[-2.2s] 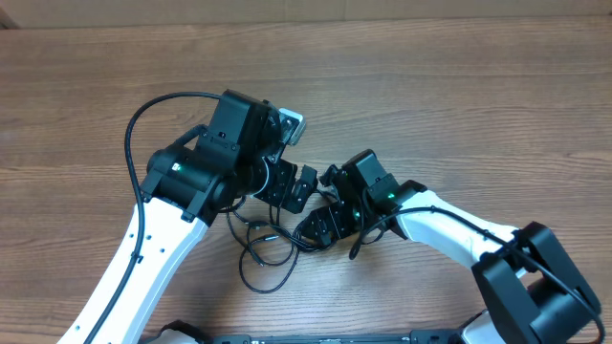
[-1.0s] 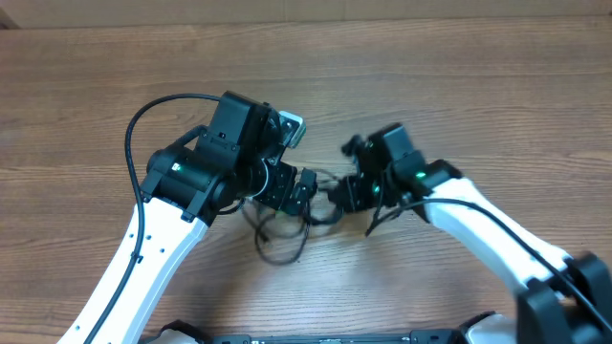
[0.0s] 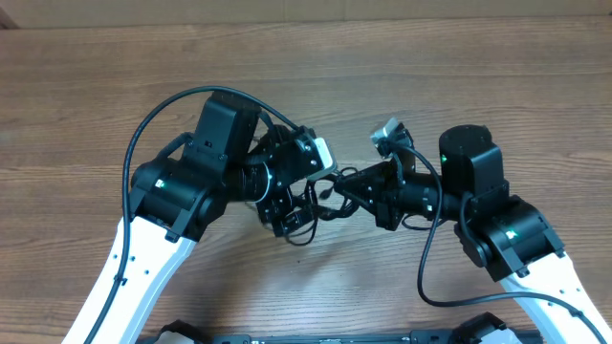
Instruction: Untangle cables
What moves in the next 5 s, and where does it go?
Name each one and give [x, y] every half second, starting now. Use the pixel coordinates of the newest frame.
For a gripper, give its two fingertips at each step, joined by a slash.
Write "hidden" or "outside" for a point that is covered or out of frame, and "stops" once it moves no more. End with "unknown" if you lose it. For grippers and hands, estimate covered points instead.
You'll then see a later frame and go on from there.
black cable bundle: [309, 203] [300, 213] [291, 212] [293, 187] [317, 152] [332, 133] [320, 136] [296, 146] [297, 158] [305, 163] [317, 167]
robot's left gripper: [308, 155]/[327, 210] [320, 173]/[328, 208] [323, 189]/[323, 189] [300, 144]/[300, 144] [322, 114]/[322, 114] [344, 89]/[344, 89] [317, 87]/[317, 87] [290, 99]/[290, 99] [298, 109]/[299, 109] [315, 125]/[315, 125] [326, 129]/[327, 130]
robot's right gripper: [338, 185]/[338, 185] [332, 192]/[332, 192] [333, 190]/[334, 188] [333, 186]/[365, 163] [330, 185]/[364, 168] [342, 190]/[383, 183] [350, 191]/[393, 185] [352, 181]/[395, 177] [358, 162]/[400, 145] [342, 174]/[369, 139] [342, 165]/[352, 149]

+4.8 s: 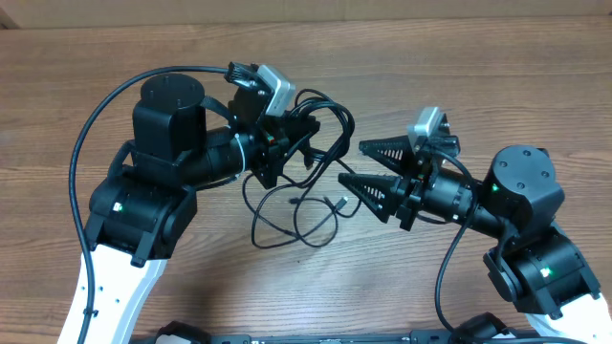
black cable bundle: [310, 164] [322, 169] [320, 173] [317, 175] [311, 176] [307, 177] [314, 178] [319, 175] [313, 177] [303, 179] [306, 175]
robot's left gripper: [316, 124]/[316, 124] [324, 124]/[325, 125] [306, 131]/[306, 130] [300, 142]/[301, 142] [295, 145]/[295, 145] [297, 142]/[297, 142] [303, 144]/[303, 144] [311, 146]/[311, 146] [289, 158]/[290, 158] [263, 155]/[264, 155] [287, 146]/[288, 146]
robot's right gripper: [343, 174]/[359, 147] [344, 154]/[344, 154] [339, 155]/[339, 155] [347, 131]/[347, 131] [363, 127]/[379, 118] [339, 158]/[356, 134] [339, 150]/[345, 140] [343, 144]/[343, 144] [336, 150]/[336, 150] [345, 145]/[353, 136] [343, 154]/[364, 133]

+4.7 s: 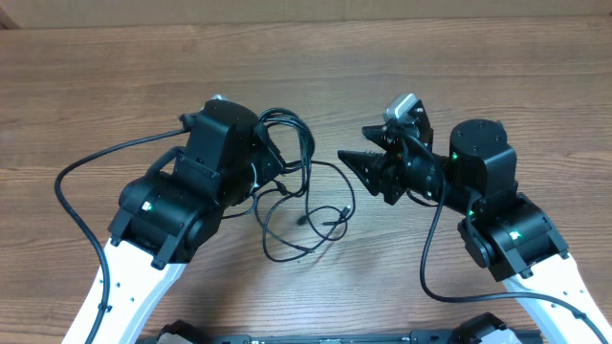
black cable bundle: [299, 180] [310, 172] [318, 165] [318, 168] [317, 171] [317, 174] [317, 172] [318, 169] [321, 175] stops
robot's left gripper: [274, 151]/[275, 151] [294, 140]/[295, 140] [303, 137]/[303, 137] [306, 139]/[306, 138] [314, 144]/[315, 144] [309, 143]/[310, 143] [310, 141]/[310, 141] [313, 137]/[313, 137] [326, 143]/[326, 143] [334, 142]/[334, 142] [345, 139]/[345, 140]
robot's right gripper: [343, 152]/[362, 132] [343, 155]/[364, 135] [342, 157]/[361, 137] [338, 157]/[355, 138] [338, 150]/[353, 136] [344, 143]/[361, 129] [349, 141]/[366, 128] [344, 146]/[361, 133] [344, 142]/[361, 130] [342, 141]/[358, 130] [337, 143]/[352, 132]

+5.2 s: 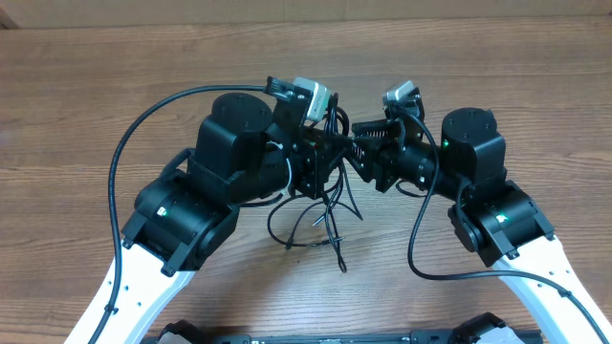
black cable bundle: [325, 177] [344, 180] [376, 171] [423, 165] [428, 166] [432, 166] [435, 166] [435, 166] [434, 162] [424, 162] [385, 124]
robot's left gripper: [350, 144]/[351, 144] [364, 159]/[364, 159] [355, 155]/[355, 156] [339, 154]/[339, 154] [301, 148]/[318, 154] [293, 144]/[321, 151] [294, 144]/[325, 151] [296, 144]/[328, 151] [297, 145]/[327, 150] [301, 146]/[322, 149] [292, 140]/[306, 141]
robot's right gripper: [336, 141]/[350, 129] [349, 128]/[365, 121] [390, 125]/[405, 126] [456, 124]/[472, 132] [459, 122]/[487, 139] [458, 128]/[484, 146] [447, 120]/[471, 136] [439, 122]/[461, 137] [444, 124]/[445, 125] [412, 126]/[412, 126] [404, 99]/[404, 98]

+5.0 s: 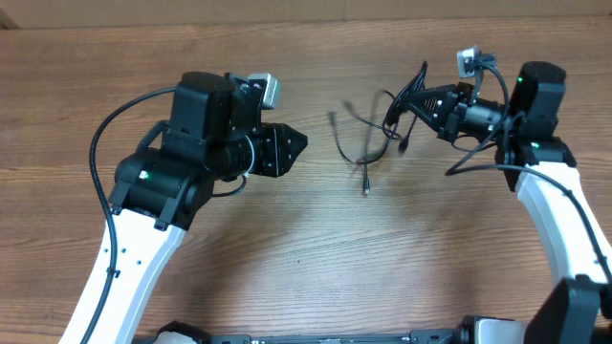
black cable bundle: [385, 124] [401, 167] [319, 189] [337, 198] [324, 201] [319, 210] [314, 220] [310, 223] [306, 226] [307, 227] [301, 230]
robot's left gripper: [292, 140]/[306, 141] [306, 145]/[321, 154] [296, 143]/[304, 151] [300, 155]/[310, 180] [278, 135]/[295, 180] [286, 132]/[296, 183] [287, 120]/[297, 176] [294, 122]/[302, 182] [309, 145]/[311, 170] [308, 140]/[310, 195] [308, 141]/[307, 190]
robot's right gripper: [404, 99]/[404, 98] [390, 129]/[390, 129] [338, 169]/[338, 169] [330, 177]/[330, 177] [330, 178]/[330, 178] [320, 189]/[320, 189] [312, 200]/[312, 200] [310, 203]/[310, 203] [304, 212]/[303, 212] [303, 212]/[303, 212] [305, 213]/[301, 207]

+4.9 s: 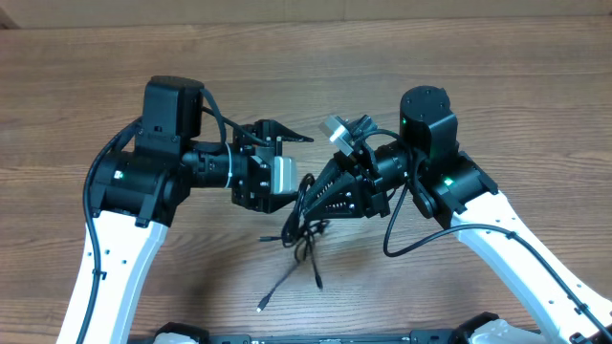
black cable bundle: [301, 229] [299, 232] [292, 227] [290, 221] [301, 225] [333, 229] [339, 230] stops
robot's left gripper: [310, 143]/[309, 192] [308, 147]/[306, 199] [311, 156]/[309, 194] [311, 154]/[309, 192] [312, 153]/[310, 191] [309, 141]/[308, 189] [257, 102]/[274, 160] [240, 110]/[270, 146] [231, 125]/[265, 153] stops
robot's right gripper: [305, 213]/[301, 207] [303, 209]/[301, 204] [307, 214]/[301, 205] [308, 215]/[296, 195] [293, 182]/[287, 159] [294, 167]/[291, 148] [350, 127]/[364, 130] [389, 158]/[416, 161] [394, 187]/[419, 187] [402, 202]/[428, 200] [405, 211]/[426, 209]

